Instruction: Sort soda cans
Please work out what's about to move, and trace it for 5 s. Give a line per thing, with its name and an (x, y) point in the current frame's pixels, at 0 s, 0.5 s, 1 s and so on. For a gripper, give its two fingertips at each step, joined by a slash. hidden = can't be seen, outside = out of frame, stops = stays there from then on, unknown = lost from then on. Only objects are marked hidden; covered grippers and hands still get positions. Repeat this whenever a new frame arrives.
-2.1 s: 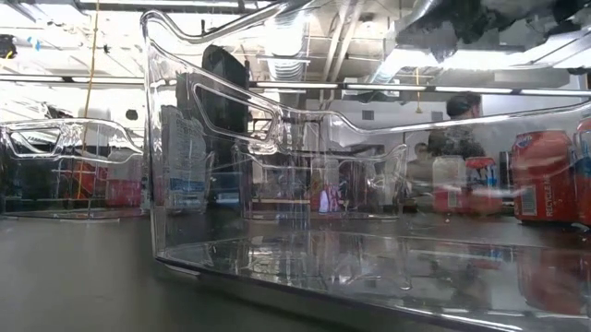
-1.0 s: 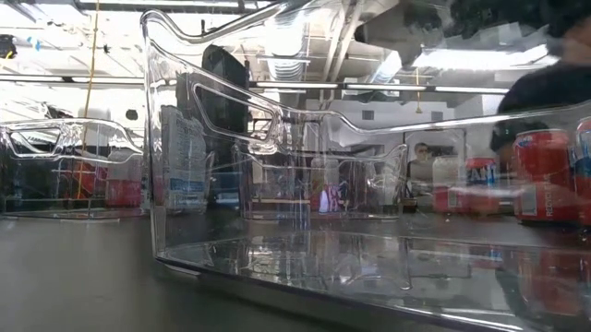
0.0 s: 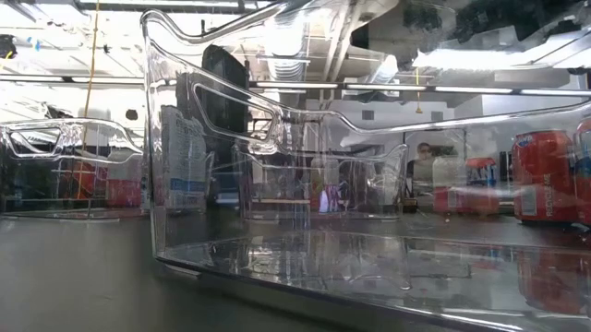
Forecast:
robot's left gripper: outside outside outside outside outside outside outside outside outside outside (120, 15)/outside

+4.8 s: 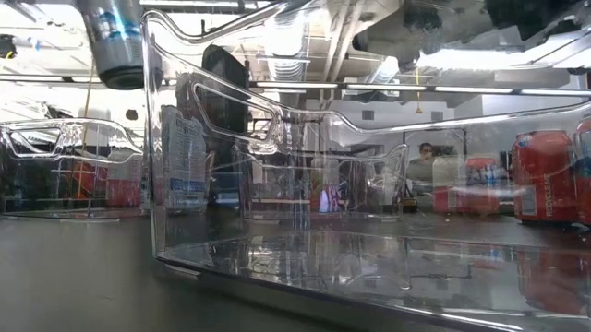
white and blue slim Celsius can: (111, 26) (118, 57) (108, 96) (120, 122) (128, 139) (133, 150) (132, 152) (123, 145) (110, 133) (105, 130) (124, 137)
robot's left gripper: (106, 3)/outside (121, 51)/(139, 40) (109, 83)/(126, 81) (118, 107)/(137, 106) (125, 124)/(145, 122) (139, 124)/(162, 120) (140, 124)/(162, 119) (130, 123)/(148, 120) (121, 108)/(137, 105) (111, 102)/(128, 105) (129, 110)/(145, 112)

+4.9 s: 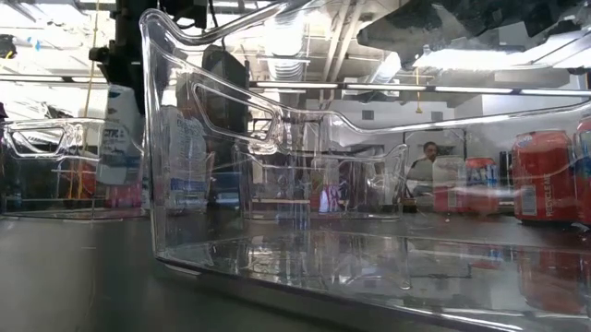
white and blue slim Celsius can: (121, 136) (137, 143) (147, 153) (146, 159) (115, 184) (104, 190) (104, 190) (105, 190) (105, 190) (124, 188) (136, 187)
clear plastic bin with handles: (107, 169) (107, 169) (107, 169) (107, 169) (107, 169) (107, 169) (107, 169) (107, 169) (109, 168) (120, 164) (123, 165)
white can with blue band: (184, 160) (184, 160) (184, 160) (184, 160) (184, 160) (184, 160) (184, 160) (184, 160) (184, 160) (194, 160) (197, 160)
robot's left gripper: (125, 108)/(141, 111) (142, 114)/(158, 116) (148, 123)/(163, 125) (150, 132)/(167, 134) (148, 133)/(165, 135) (119, 96)/(136, 94) (91, 79)/(115, 69) (83, 123)/(109, 129) (88, 165)/(118, 171) (82, 194)/(117, 198) (84, 195)/(117, 198)

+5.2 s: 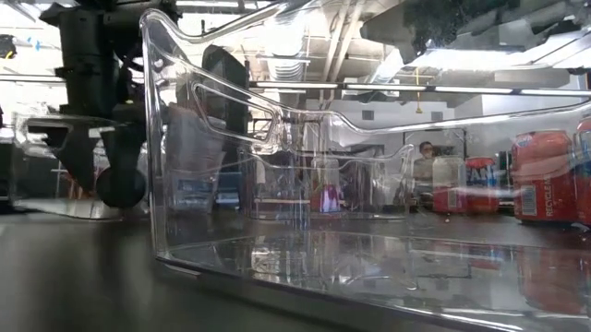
clear plastic bin with handles: (120, 167) (112, 169) (112, 169) (112, 169) (112, 169) (112, 169) (113, 169) (122, 169) (131, 169) stops
white can with blue band: (195, 160) (172, 160) (171, 160) (171, 160) (171, 160) (171, 160) (172, 160) (177, 160) (183, 160) stops
robot's left gripper: (86, 187)/(119, 188) (97, 156)/(128, 149) (115, 138)/(141, 125) (151, 86)/(171, 70) (125, 85)/(132, 83) (120, 116)/(120, 116) (138, 135)/(138, 135) (155, 138)/(155, 138) (168, 131)/(168, 131) (184, 120)/(184, 120) (192, 112)/(192, 112)
robot's right gripper: (366, 25)/(363, 30) (365, 21)/(362, 25) (360, 30)/(358, 34) (316, 20)/(316, 27) (268, 25)/(271, 31) (268, 22)/(272, 27) (267, 17)/(270, 23) (267, 17)/(270, 23) (268, 20)/(271, 25) stops

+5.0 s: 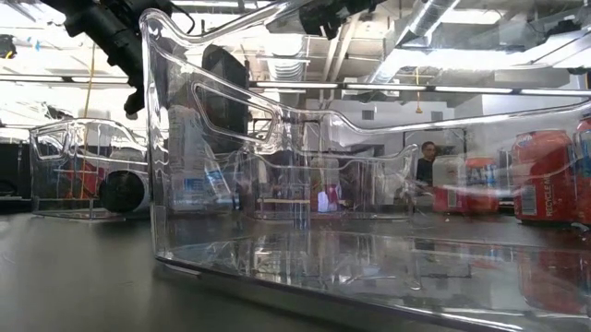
robot's left gripper: (192, 112)/(192, 112) (197, 112)/(197, 112) (213, 113)/(213, 113) (210, 117)/(210, 117) (222, 123)/(222, 123) (219, 129)/(219, 129) (216, 111)/(216, 111) (198, 75)/(198, 75) (125, 101)/(120, 94) (126, 148)/(116, 147) (127, 166)/(117, 168)

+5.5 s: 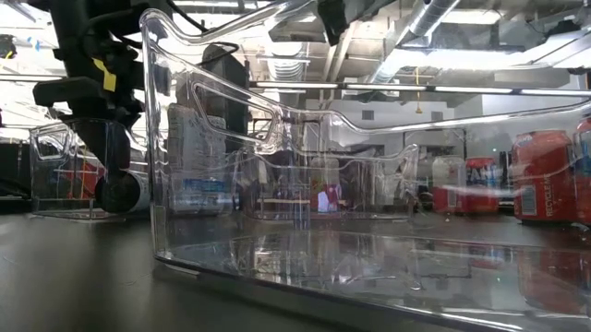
robot's left gripper: (126, 171)/(116, 174) (125, 171)/(118, 175) (126, 161)/(123, 162) (127, 160)/(118, 163) (130, 162)/(115, 166) (133, 165)/(118, 167) (132, 168)/(117, 171) (134, 177)/(119, 180) (132, 175)/(123, 179) (126, 170)/(120, 173) (126, 165)/(120, 168)

